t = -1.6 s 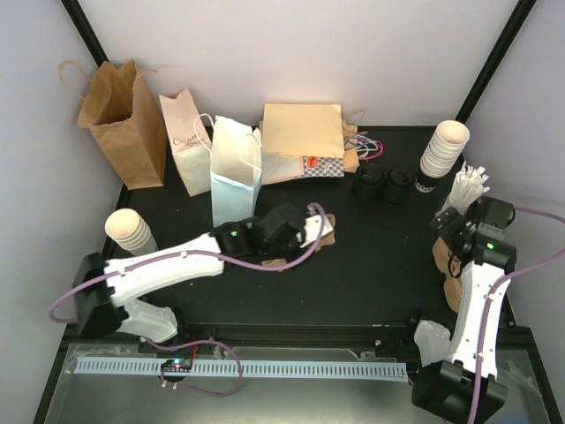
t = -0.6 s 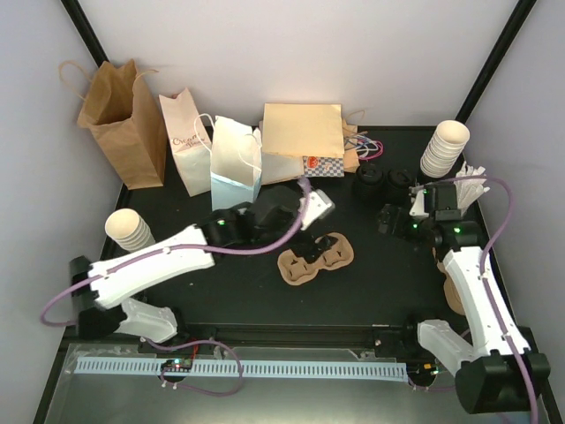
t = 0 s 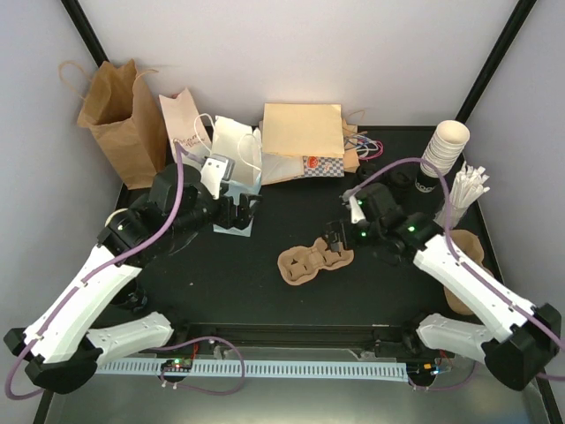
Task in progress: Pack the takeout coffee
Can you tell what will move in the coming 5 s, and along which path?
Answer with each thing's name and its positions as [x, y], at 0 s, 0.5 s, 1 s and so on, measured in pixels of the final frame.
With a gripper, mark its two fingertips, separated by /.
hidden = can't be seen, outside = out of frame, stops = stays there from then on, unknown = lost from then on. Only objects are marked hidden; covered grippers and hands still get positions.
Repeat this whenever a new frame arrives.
brown pulp cup carrier: [315, 259] [315, 259] [315, 259] [315, 259] [313, 257] [312, 232] [312, 206] [307, 182] [282, 167] [282, 199] [286, 212]
light blue paper bag: [236, 175] [236, 175] [236, 175] [236, 175] [236, 175] [238, 176] [241, 177] [246, 181] [268, 207] [273, 210] [281, 223]
robot's left gripper: [227, 187]/[260, 198] [194, 190]/[229, 194] [187, 191]/[224, 194] [185, 192]/[222, 195] [177, 186]/[215, 187] [186, 162]/[220, 162] [201, 159]/[219, 159] [224, 167]/[224, 168] [242, 186]/[242, 187] [250, 195]/[250, 195] [256, 208]/[256, 209]
robot's right gripper: [323, 235]/[354, 228] [308, 255]/[336, 244] [306, 266]/[330, 254] [306, 263]/[325, 254] [305, 258]/[319, 251] [308, 229]/[323, 222] [315, 215]/[330, 208] [310, 169]/[324, 162] [285, 148]/[294, 141] [277, 195]/[282, 191] [287, 208]/[294, 207]

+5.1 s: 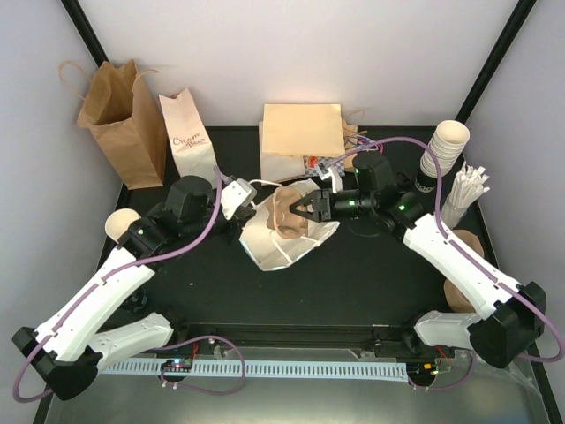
brown pulp cup carrier: [289, 212] [289, 221] [295, 215] [294, 223] [288, 240] [287, 243] [287, 244] [286, 246] [286, 246] [285, 245] [284, 242]
light blue paper bag: [286, 225] [285, 229] [286, 232] [287, 235] [287, 235] [289, 234] [288, 236] [286, 239] [286, 241] [284, 238] [283, 236]
robot's left gripper: [254, 212]/[254, 212] [255, 211]/[255, 211] [256, 212]/[256, 212] [258, 213]/[259, 213] [262, 213]/[262, 213] [264, 212]/[264, 212] [265, 211]/[265, 211] [265, 210]/[265, 210] [268, 212]/[268, 212] [266, 211]/[267, 211] [262, 207]/[262, 207]
robot's right gripper: [290, 209]/[297, 209] [289, 214]/[300, 211] [300, 203]/[308, 203] [298, 216]/[309, 214] [287, 233]/[301, 226] [284, 235]/[298, 227] [280, 242]/[293, 234] [280, 244]/[293, 237] [280, 244]/[293, 238] [275, 245]/[287, 240] [273, 241]/[285, 236]

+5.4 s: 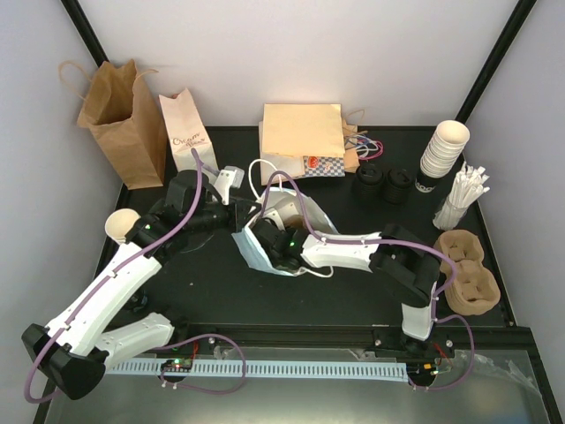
brown pulp cup carrier: [282, 238] [285, 236] [293, 239] [295, 243] [296, 245] [294, 240] [287, 237] [291, 247] [283, 238] [287, 238] hidden
light blue paper bag: [282, 233] [287, 231] [296, 232] [296, 232] [292, 232] [292, 231] [291, 232] [292, 244] [282, 247] [287, 241] [280, 208]
robot's left gripper: [260, 207]/[261, 207] [261, 208]/[261, 208] [263, 210]/[263, 210] [261, 210]/[261, 211] [258, 205]/[258, 205] [255, 193]/[255, 194] [259, 201]/[259, 201] [265, 214]/[265, 214] [269, 231]/[269, 233] [269, 221]/[270, 221] [260, 182]/[262, 183]
robot's right gripper: [270, 242]/[284, 236] [268, 243]/[282, 235] [274, 249]/[300, 231] [278, 242]/[306, 224] [283, 228]/[315, 209] [295, 211]/[330, 195] [306, 195]/[345, 183] [318, 258]/[349, 244] [313, 276]/[340, 261] [306, 263]/[337, 248] [318, 201]/[355, 191]

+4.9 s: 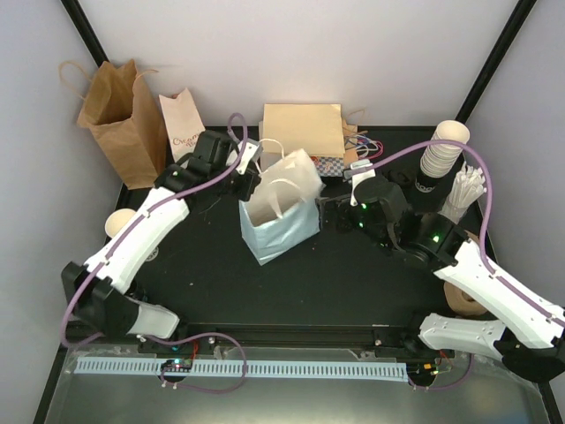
white paper cup: [127, 229] [127, 229] hidden [127, 229] hidden [127, 229] [127, 229] [127, 229] [130, 226] [118, 196] [171, 208]
robot's left gripper: [259, 181]/[260, 181] [242, 176]/[262, 183] [208, 191]/[239, 199] [177, 229]/[207, 226] [134, 217]/[158, 208] [128, 210]/[149, 201] [127, 213]/[140, 207] [134, 217]/[140, 214] [133, 212]/[133, 211] [116, 189]/[117, 189] [167, 191]/[168, 191]
robot's right gripper: [316, 201]/[354, 191] [323, 205]/[362, 195] [332, 211]/[369, 203] [331, 216]/[368, 208] [330, 218]/[366, 209] [334, 220]/[369, 209] [333, 224]/[369, 212] [333, 225]/[368, 213] [332, 225]/[366, 213] stops

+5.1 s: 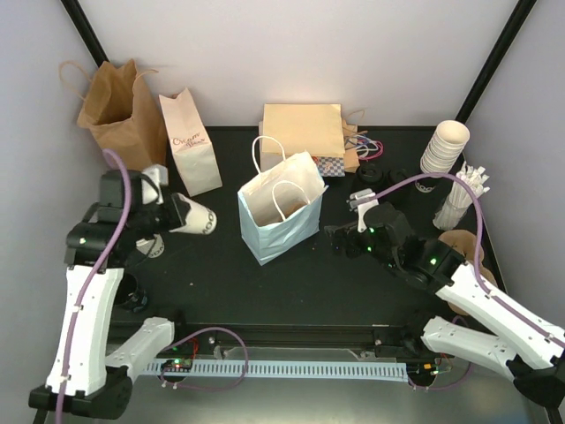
white paper cup: [192, 216] [223, 272] hidden [332, 252] stops
robot's left gripper: [188, 207]/[188, 207] [227, 261]/[228, 261] [310, 282]/[311, 282] [346, 253]/[346, 254] [340, 259]/[340, 260] [324, 236]/[348, 257] [236, 230]/[265, 239] [214, 228]/[242, 229] [188, 214]/[220, 209] [186, 205]/[218, 204] [169, 201]/[202, 199]
robot's right gripper: [326, 229]/[359, 217] [325, 241]/[358, 236] [360, 220]/[393, 225] [406, 208]/[442, 224] [410, 212]/[446, 229] [404, 211]/[441, 225] [383, 214]/[418, 222] [369, 213]/[404, 220] [366, 179]/[399, 189] [360, 171]/[391, 179] [358, 170]/[388, 178]

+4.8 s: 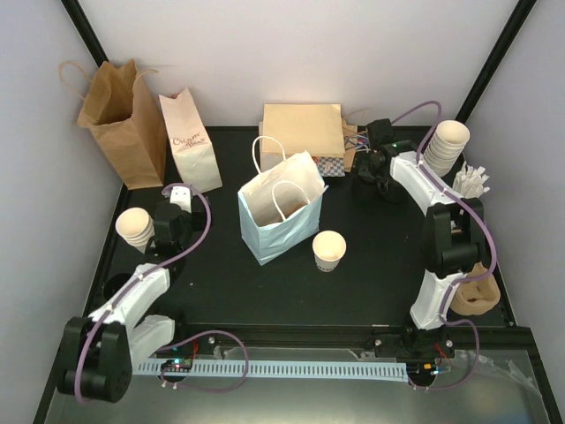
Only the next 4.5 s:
robot's left gripper: [173, 200]/[206, 199] [163, 197]/[196, 195] [165, 192]/[197, 192] [170, 188]/[202, 189] [174, 199]/[206, 200] stops

